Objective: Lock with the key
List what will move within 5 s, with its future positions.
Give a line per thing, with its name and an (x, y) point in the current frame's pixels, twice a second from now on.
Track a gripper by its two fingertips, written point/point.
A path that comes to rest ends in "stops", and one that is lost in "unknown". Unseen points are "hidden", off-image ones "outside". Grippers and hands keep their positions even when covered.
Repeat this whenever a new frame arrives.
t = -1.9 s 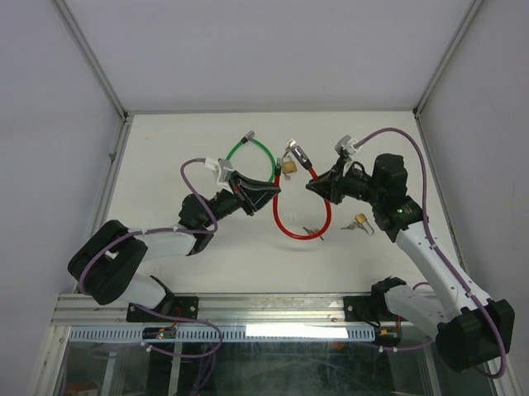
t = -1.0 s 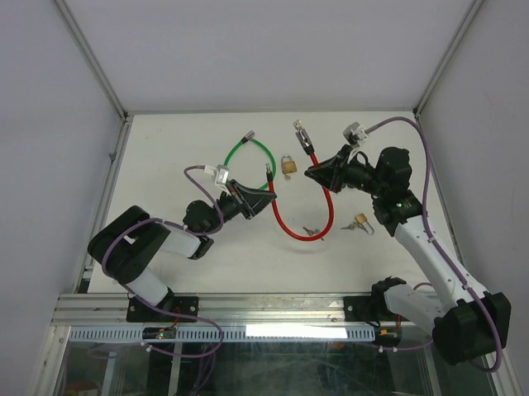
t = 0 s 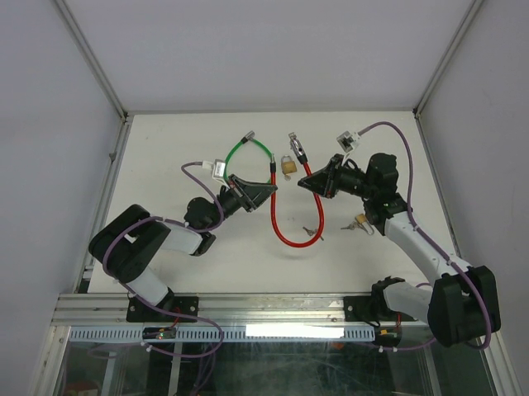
red cable lock: (298, 195) (297, 194) (298, 196) (301, 199) (302, 201) (301, 204) (296, 205) (287, 206) (285, 207) stops
silver keys of the red lock: (293, 139) (292, 139) (294, 139) (282, 148) (278, 153) (281, 154) (291, 149) (298, 148) (299, 148) (297, 148) (294, 150)
robot's left gripper: (275, 185)/(276, 186) (276, 183)/(277, 183) (280, 187)/(281, 188) (282, 196)/(283, 197) (280, 199)/(280, 200) (276, 204)/(277, 205) (266, 222)/(268, 224) (229, 193)/(245, 196) (239, 179)/(253, 179) (291, 166)/(308, 160) (301, 169)/(314, 163)
robot's right gripper: (298, 181)/(299, 180) (298, 181)/(299, 181) (301, 181)/(302, 180) (301, 182)/(303, 180) (308, 173)/(310, 171) (300, 190)/(302, 188) (300, 199)/(302, 197) (311, 185)/(312, 183) (311, 185)/(312, 183) (308, 186)/(309, 185) (306, 188)/(307, 186)

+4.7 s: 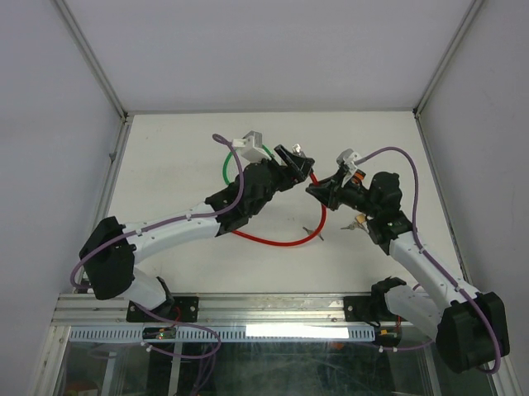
red cable lock: (283, 208) (283, 210) (281, 214) (275, 212) (275, 216) (276, 219) (276, 219) (276, 215) (273, 199) (269, 182) (267, 171)
silver keys of the red lock: (296, 148) (293, 151) (297, 160) (292, 165) (293, 170) (294, 173) (293, 174) (292, 169) (287, 144) (283, 120) (282, 104)
robot's left gripper: (296, 168)/(312, 160) (308, 165)/(312, 164) (311, 172)/(315, 174) (308, 174)/(310, 179) (312, 182)/(313, 188) (311, 181)/(311, 189) (263, 175)/(272, 192) (239, 216)/(250, 208) (232, 233)/(245, 213) (234, 232)/(239, 207) (242, 223)/(242, 201)
robot's right gripper: (306, 187)/(308, 185) (305, 189)/(306, 188) (299, 204)/(302, 192) (297, 215)/(296, 204) (295, 218)/(293, 209) (293, 213)/(293, 211) (296, 213)/(296, 211) (296, 209)/(296, 207) (288, 185)/(289, 182) (277, 153)/(277, 151) (277, 153)/(277, 151)

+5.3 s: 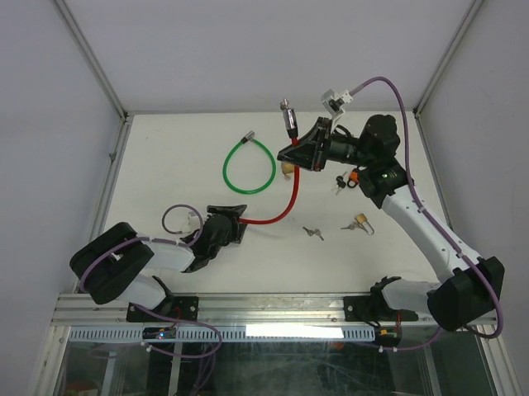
red cable lock: (269, 172) (272, 176) (275, 181) (285, 191) (292, 200) (296, 208) (295, 212) (295, 212) (295, 213) (295, 214) (289, 215)
silver keys of the red lock: (284, 105) (291, 112) (298, 122) (298, 144) (294, 155) (293, 165) (293, 172) (292, 174) (290, 176) (288, 178) (285, 180)
robot's left gripper: (245, 222)/(244, 206) (244, 212)/(243, 203) (242, 205)/(242, 203) (261, 188)/(263, 188) (276, 204)/(278, 206) (276, 206)/(278, 208) (276, 208)/(277, 210) (275, 206)/(277, 209) (273, 204)/(275, 207) (275, 207)/(277, 209) (270, 206)/(271, 209)
robot's right gripper: (278, 154)/(279, 152) (285, 162)/(285, 160) (292, 166)/(293, 164) (303, 180)/(304, 178) (305, 193)/(306, 191) (303, 203)/(304, 201) (303, 207)/(303, 205) (303, 209)/(304, 206) stops

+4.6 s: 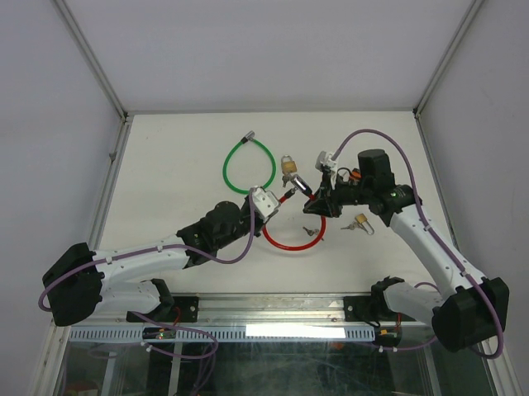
red cable lock: (295, 214) (289, 215) (287, 223) (287, 227) (287, 220) stops
silver keys of the red lock: (288, 178) (284, 180) (276, 192) (275, 195) (273, 189) (270, 191) stops
robot's left gripper: (275, 207)/(277, 210) (269, 206)/(270, 209) (268, 216)/(270, 218) (269, 221)/(270, 223) (269, 214)/(270, 216) (265, 210)/(266, 212) (261, 205)/(269, 216) (251, 205)/(265, 218) (240, 189)/(252, 193) (254, 179)/(261, 177) (259, 187)/(265, 184)
robot's right gripper: (304, 209)/(304, 207) (301, 214)/(301, 212) (300, 220)/(301, 218) (299, 224)/(299, 222) (296, 217)/(297, 214) (292, 221)/(293, 218) stops

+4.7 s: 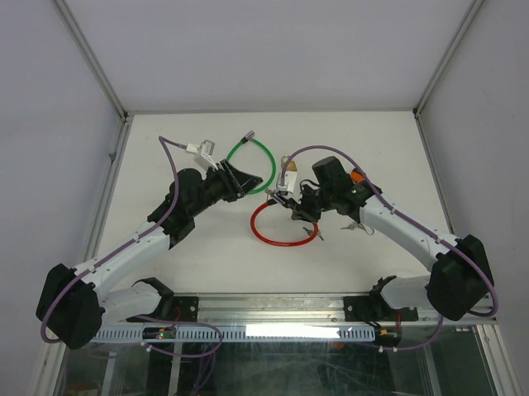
robot's left gripper: (256, 181)/(261, 179) (262, 188)/(269, 185) (266, 188)/(267, 188) (268, 195)/(268, 196) (271, 193)/(272, 194) (272, 191)/(272, 192) (269, 192)/(274, 189) (242, 194)/(261, 207) (251, 173)/(262, 202) (263, 185)/(266, 201) (267, 186)/(268, 196)

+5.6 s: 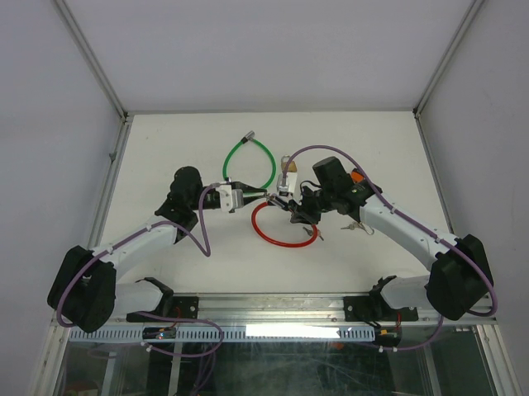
robot's left gripper: (267, 192)/(268, 195) (266, 194)/(267, 205) (267, 194)/(267, 203) (265, 197)/(266, 206) (266, 198)/(267, 203) (263, 192)/(266, 200) (252, 171)/(265, 200) (263, 181)/(269, 197) (269, 193)/(270, 194) (264, 195)/(264, 196) (259, 195)/(260, 195)

